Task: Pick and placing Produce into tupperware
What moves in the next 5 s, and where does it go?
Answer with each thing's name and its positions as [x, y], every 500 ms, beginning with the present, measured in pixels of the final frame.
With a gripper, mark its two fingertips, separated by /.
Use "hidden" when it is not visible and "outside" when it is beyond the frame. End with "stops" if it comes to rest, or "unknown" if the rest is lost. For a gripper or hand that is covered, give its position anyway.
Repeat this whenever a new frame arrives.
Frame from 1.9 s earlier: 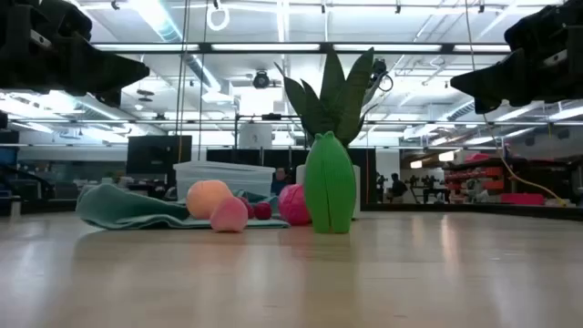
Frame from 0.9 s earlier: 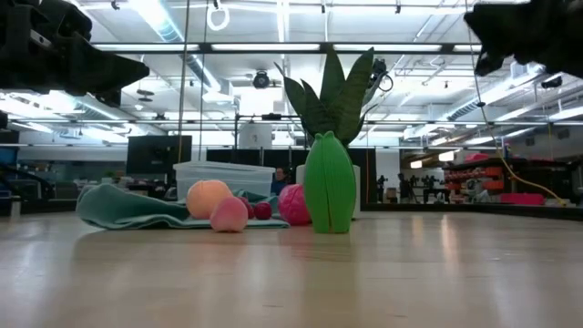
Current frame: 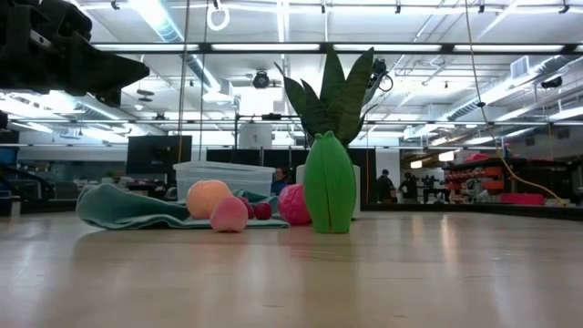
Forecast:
robot's right gripper: outside outside [308, 9]/[285, 12] [296, 14]/[271, 19] outside [328, 54]/[302, 67] [353, 97]/[316, 110] [349, 129]/[308, 138] [364, 175]/[322, 179] [360, 182]/[322, 186] [356, 174]/[321, 177]

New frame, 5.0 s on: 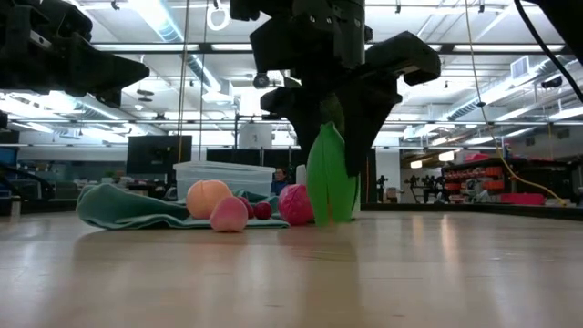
green toy corn in husk: [332, 174] [284, 110] [263, 88] [242, 65] [237, 62] [246, 85] [235, 125] [240, 147] [246, 160] hidden hidden
robot's right gripper: [356, 174]/[321, 177] [302, 111]/[277, 116] [253, 46]/[242, 51] [233, 48]/[231, 51] [234, 53]/[240, 60] [240, 75]/[246, 86] [230, 125]/[237, 133] [233, 141]/[240, 149] [243, 152]/[250, 159] [240, 150]/[247, 159] [243, 143]/[250, 150]

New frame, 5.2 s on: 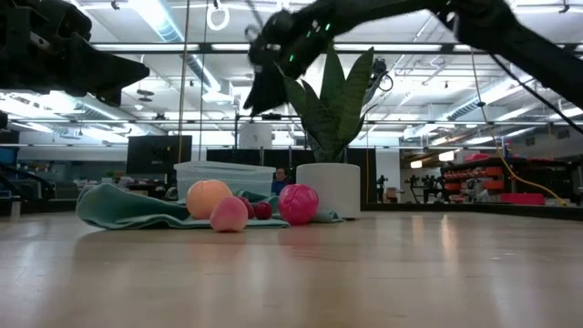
robot's left gripper: [148, 76]/[144, 73] [148, 76]/[144, 73] [148, 76]/[144, 73] [148, 77]/[144, 73] [148, 77]/[144, 73] [148, 76]/[144, 73] [148, 76]/[144, 73] [148, 77]/[144, 73] [156, 77]/[150, 71] [181, 67]/[171, 58] [214, 108]/[205, 102]
robot's right gripper: [245, 105]/[251, 114] [292, 2]/[293, 22] outside outside outside [459, 24]/[436, 58] [459, 60]/[437, 91] [453, 76]/[435, 104] stops

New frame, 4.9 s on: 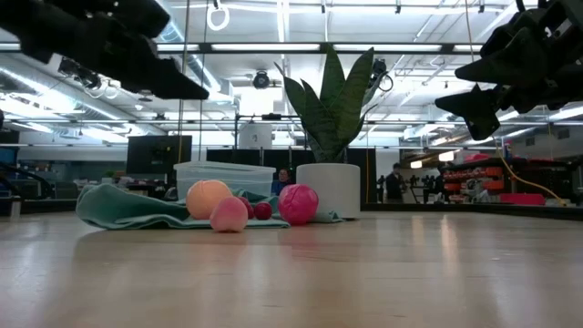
orange toy peach: [210, 200] [210, 200] [210, 200] [209, 199] [209, 199] [209, 199] [217, 192] [220, 175] [215, 154] [211, 137] [212, 138]
robot's left gripper: [210, 98]/[200, 92] [204, 156]/[192, 157] [211, 162]/[192, 163] [221, 172]/[196, 175] [225, 200]/[200, 209] [226, 200]/[201, 208] [230, 197]/[208, 204] [245, 167]/[226, 170] [228, 141]/[212, 143] [220, 138]/[212, 140] [217, 140]/[213, 142]

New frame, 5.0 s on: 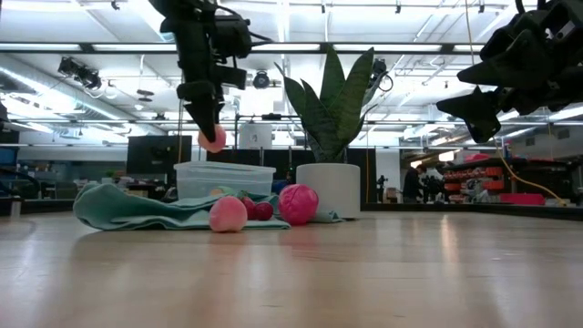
orange toy peach: [212, 138] [208, 150] [203, 159] [200, 175] [197, 193] stops
robot's left gripper: [217, 140]/[213, 142] [209, 152]/[206, 154] [206, 163]/[204, 165] [202, 180]/[200, 183] [201, 180]/[201, 182] [208, 176]/[206, 179] [243, 127]/[243, 116] [250, 52]/[241, 33] [231, 67]/[224, 48] [225, 87]/[215, 66] [223, 134]/[218, 118]

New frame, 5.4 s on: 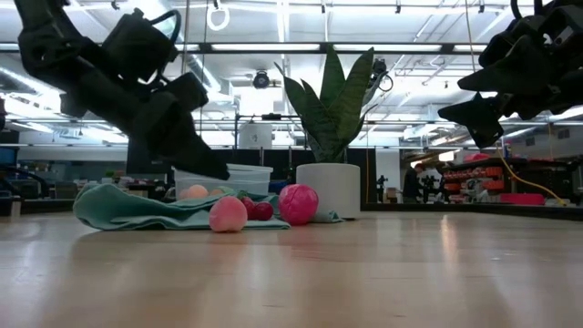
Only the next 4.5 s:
robot's left gripper: [228, 176]/[227, 170] [225, 182]/[220, 176] [225, 182]/[221, 178] [224, 182]/[221, 178] [229, 206]/[227, 205] [230, 204]/[229, 204] [230, 204]/[229, 204] [233, 200]/[232, 200] stops

